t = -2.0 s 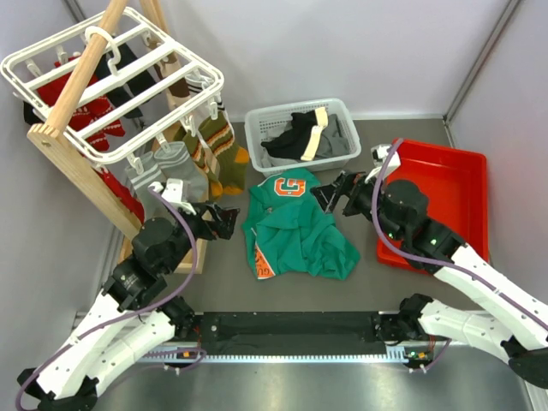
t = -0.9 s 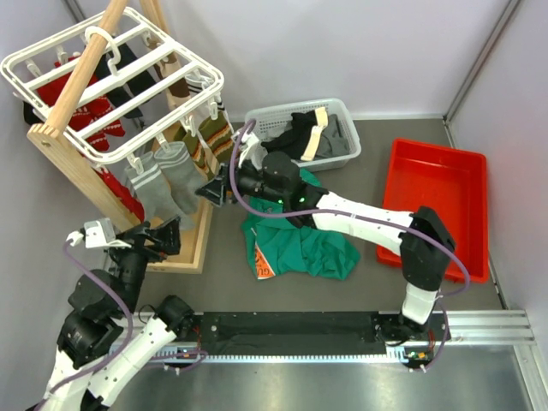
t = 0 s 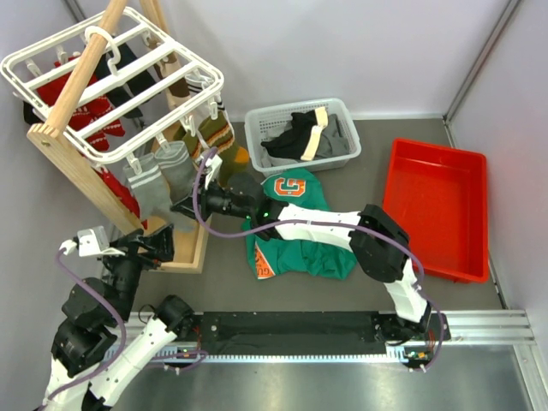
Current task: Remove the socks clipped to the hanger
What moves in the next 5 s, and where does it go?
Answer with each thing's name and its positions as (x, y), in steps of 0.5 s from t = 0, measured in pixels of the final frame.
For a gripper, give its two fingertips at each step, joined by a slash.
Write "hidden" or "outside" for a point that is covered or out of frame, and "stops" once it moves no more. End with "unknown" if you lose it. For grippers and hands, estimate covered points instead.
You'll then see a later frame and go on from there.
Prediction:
grey sock with white stripes: (154, 190) (169, 191) (183, 197) (193, 198) (198, 196) (201, 197) (196, 195) (192, 188) (190, 188) (187, 190) (187, 197)
grey sock with white stripes: (179, 173) (185, 171) (188, 169) (193, 162) (199, 155) (204, 153) (205, 153) (203, 156) (201, 157) (200, 160) (199, 164)
olive striped sock: (201, 161) (202, 158) (206, 157) (208, 151) (212, 146) (215, 141) (216, 140) (214, 143) stops
robot's left gripper: (142, 227)/(171, 222) (154, 226)/(182, 223) (163, 218)/(191, 217) (154, 190)/(182, 184) (158, 168)/(186, 160) (159, 162)/(189, 153) (141, 181)/(168, 177) (175, 218)/(198, 221) (186, 219)/(211, 225) (200, 220)/(224, 229) (212, 224)/(212, 224)
robot's right gripper: (172, 209)/(172, 209) (194, 203)/(194, 203) (213, 210)/(213, 210) (219, 213)/(219, 213) (221, 214)/(221, 214) (220, 224)/(220, 224) (214, 222)/(214, 222) (205, 209)/(205, 209) (204, 211)/(204, 211) (201, 213)/(201, 213) (191, 214)/(194, 205)

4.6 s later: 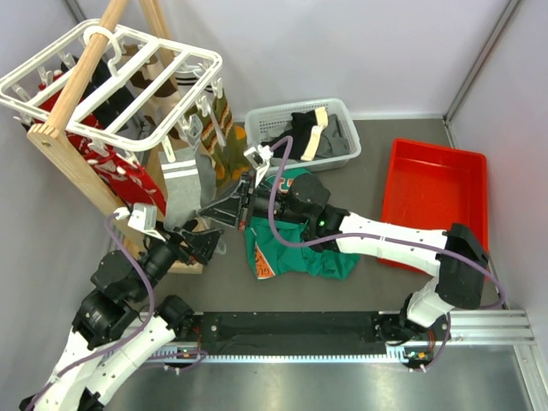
grey sock with white stripes: (186, 190) (187, 199) (189, 207) (191, 211) (192, 212) (192, 212) (192, 212) (192, 212) (201, 237) (213, 267) (211, 253)
robot's left gripper: (198, 219)/(223, 226) (212, 226)/(212, 226) (218, 234)/(218, 234) (223, 240)/(223, 240) (223, 240)/(223, 240) (224, 240)/(224, 240) (224, 239)/(224, 239) (224, 239)/(224, 239) (223, 239)/(223, 239) (219, 241)/(219, 241) (212, 239)/(212, 239)
robot's right gripper: (200, 214)/(200, 214) (183, 205)/(190, 186) (172, 164)/(177, 138) (169, 169)/(170, 145) (157, 163)/(163, 141) (155, 160)/(162, 140) (153, 165)/(157, 146) (154, 158)/(155, 150) (153, 151)/(153, 150) (154, 159)/(156, 149) (192, 195)/(197, 174)

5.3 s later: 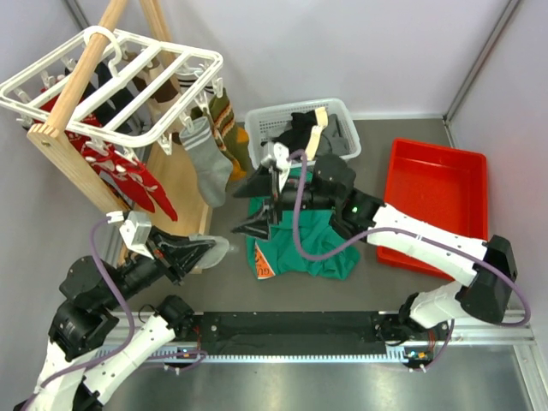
grey sock with white stripes: (210, 252) (219, 242) (227, 218) (330, 158) (429, 174) (424, 208) (426, 215) (431, 218) stops
grey sock with white stripes: (206, 160) (199, 157) (206, 156) (201, 157) (204, 158) (202, 158) (202, 158) (202, 158) (201, 158) (198, 163) (189, 172)
olive striped sock: (218, 143) (214, 142) (217, 142) (215, 143) (217, 143) (216, 144) (215, 143) (216, 143) (215, 143) (213, 145) (208, 149)
robot's left gripper: (215, 238)/(215, 238) (228, 229)/(228, 229) (234, 219)/(241, 227) (223, 212)/(245, 232) (224, 217)/(249, 235) (222, 218)/(247, 236) (223, 219)/(248, 237) (215, 216)/(241, 235) (212, 215)/(239, 233) (210, 215)/(237, 232) (195, 204)/(226, 215)
robot's right gripper: (231, 230)/(232, 199) (222, 249)/(223, 220) (231, 211)/(231, 211) (324, 129)/(324, 129) (435, 156)/(435, 156) (429, 186)/(439, 190) (319, 144)/(336, 141) (222, 146)/(230, 128) (199, 141)/(203, 114) (188, 137)/(189, 136) (178, 144)/(178, 144)

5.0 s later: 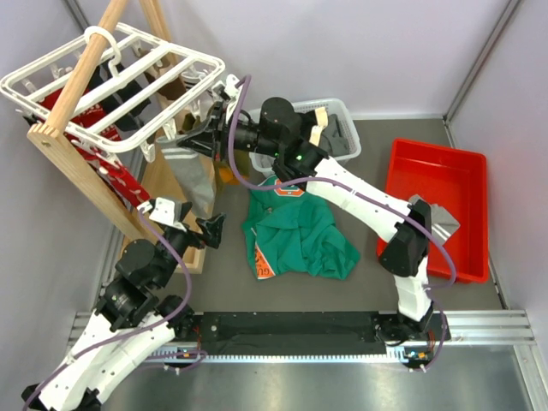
grey sock with white stripes: (188, 173) (188, 169) (189, 169) (195, 177) (201, 182) (202, 183) (202, 185) (202, 187) (221, 218) (227, 234) (227, 232)
robot's left gripper: (193, 202)/(225, 211) (183, 188)/(217, 191) (207, 189)/(207, 189) (215, 201)/(215, 201) (225, 207)/(225, 207) (227, 208)/(227, 208) (228, 208)/(228, 208) (227, 209)/(227, 209) (225, 216)/(225, 216) (223, 223)/(223, 223) (218, 223)/(218, 223)
robot's right gripper: (178, 144)/(178, 144) (178, 142)/(178, 142) (177, 143)/(178, 141) (172, 140)/(181, 126) (164, 136)/(175, 118) (162, 147)/(175, 130) (161, 147)/(174, 132) (162, 135)/(165, 132) (161, 131)/(162, 130) (175, 170)/(183, 152) (234, 235)/(229, 202)

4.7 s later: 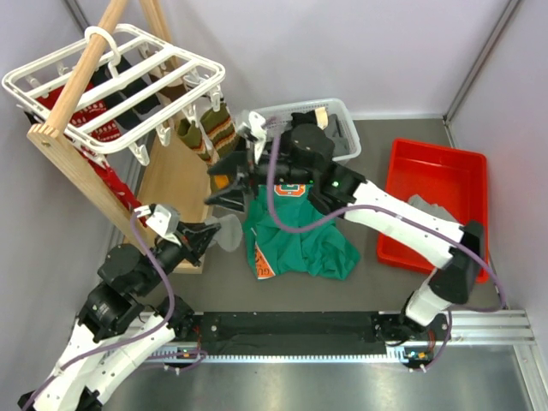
grey sock with white stripes: (224, 232) (229, 232) (230, 218) (325, 193) (422, 169) (411, 198) stops
olive striped sock: (204, 154) (204, 154) (205, 153) (206, 153) (206, 152) (204, 153) (206, 152) (204, 153) (204, 152) (205, 159) (202, 166)
robot's left gripper: (220, 223)/(220, 223) (224, 226)/(224, 226) (222, 212)/(240, 234) (214, 211)/(241, 227) (212, 214)/(240, 228) (212, 214)/(240, 227) (210, 213)/(238, 227) (203, 212)/(232, 224) (197, 210)/(227, 222) (193, 209)/(224, 219) (200, 197)/(232, 207)
robot's right gripper: (205, 203)/(208, 176) (242, 246)/(237, 214) (238, 210)/(238, 210) (335, 152)/(335, 152) (438, 161)/(439, 162) (429, 162)/(444, 170) (333, 147)/(348, 147) (237, 157)/(250, 148) (198, 162)/(209, 151) (203, 160)/(203, 160) (197, 164)/(197, 164)

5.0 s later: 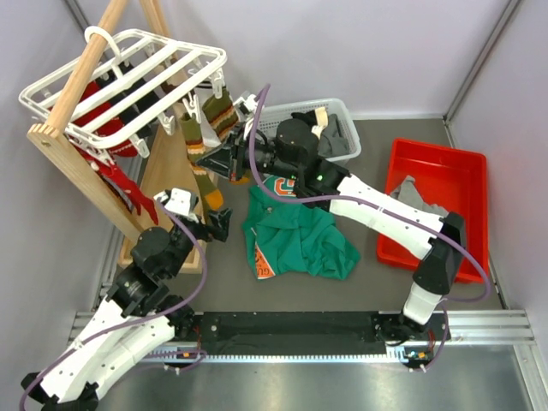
olive striped sock: (202, 166) (208, 180) (206, 178) (206, 180) (207, 183) (207, 185) (208, 185) (210, 185) (211, 183) (204, 180) (203, 180)
robot's left gripper: (200, 197)/(232, 207) (226, 196)/(227, 197) (228, 197)/(229, 198) (231, 199)/(231, 200) (235, 207)/(236, 207) (238, 207)/(239, 207) (241, 207)/(241, 207) (229, 190)/(253, 201) (202, 161)/(232, 167) (196, 190)/(225, 196) (199, 206)/(225, 211)
robot's right gripper: (197, 164)/(197, 164) (198, 174)/(204, 170) (214, 111)/(231, 108) (195, 141)/(215, 133) (208, 180)/(225, 168) (251, 212)/(263, 192) (234, 238)/(242, 216) (237, 221)/(237, 221) (240, 219)/(240, 219) (229, 210)/(229, 210) (222, 215)/(222, 215)

